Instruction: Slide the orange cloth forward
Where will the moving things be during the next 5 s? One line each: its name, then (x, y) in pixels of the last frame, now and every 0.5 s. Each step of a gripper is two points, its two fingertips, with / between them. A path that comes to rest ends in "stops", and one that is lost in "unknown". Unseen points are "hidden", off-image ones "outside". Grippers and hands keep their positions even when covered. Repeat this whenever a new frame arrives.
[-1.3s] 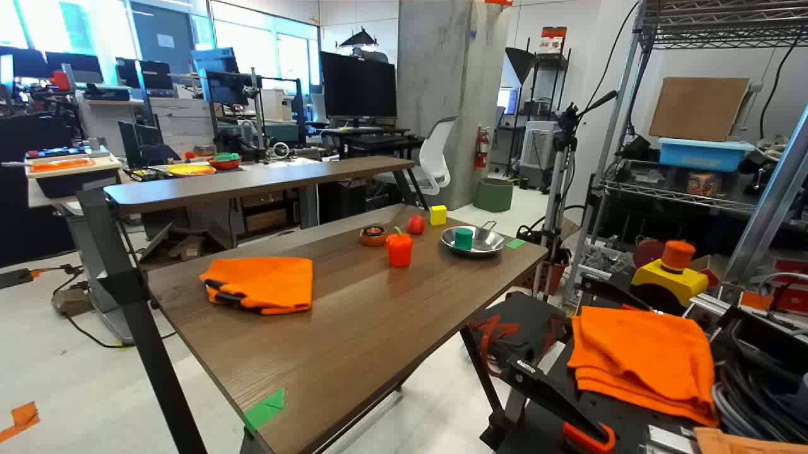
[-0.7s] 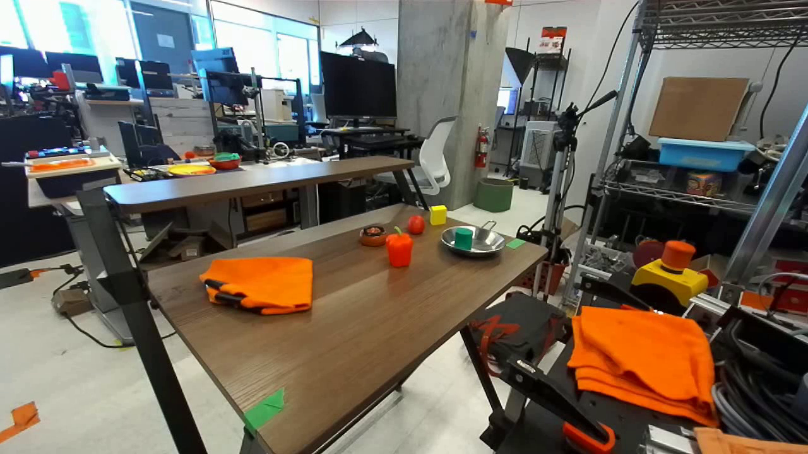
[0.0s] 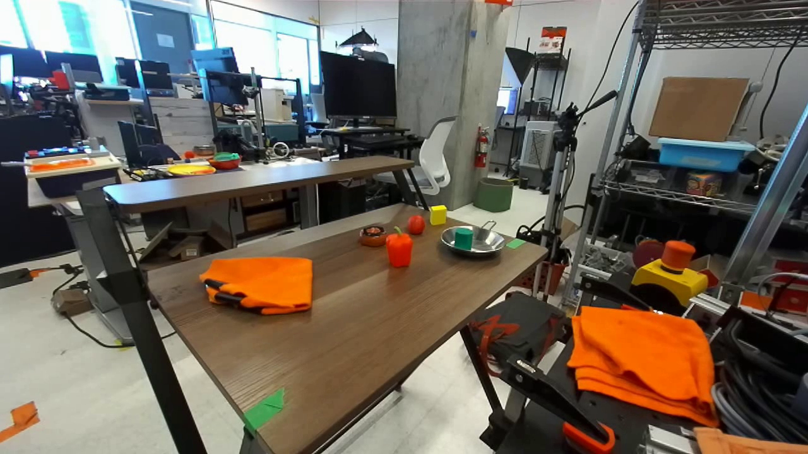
orange cloth with black stripes: (260, 284) (260, 284) (260, 284) (260, 284) (260, 284) (260, 284) (267, 290) (277, 300) (286, 309) (298, 333) (310, 362)
gripper: outside (401, 42)/(331, 26) (354, 128)/(295, 120) (314, 176)/(260, 169) (323, 222)/(276, 220) (310, 252)/(264, 252) (311, 275)/(266, 277) (336, 301)/(296, 308) (336, 310)/(298, 320) (336, 317)/(299, 331) (363, 330)/(324, 370)

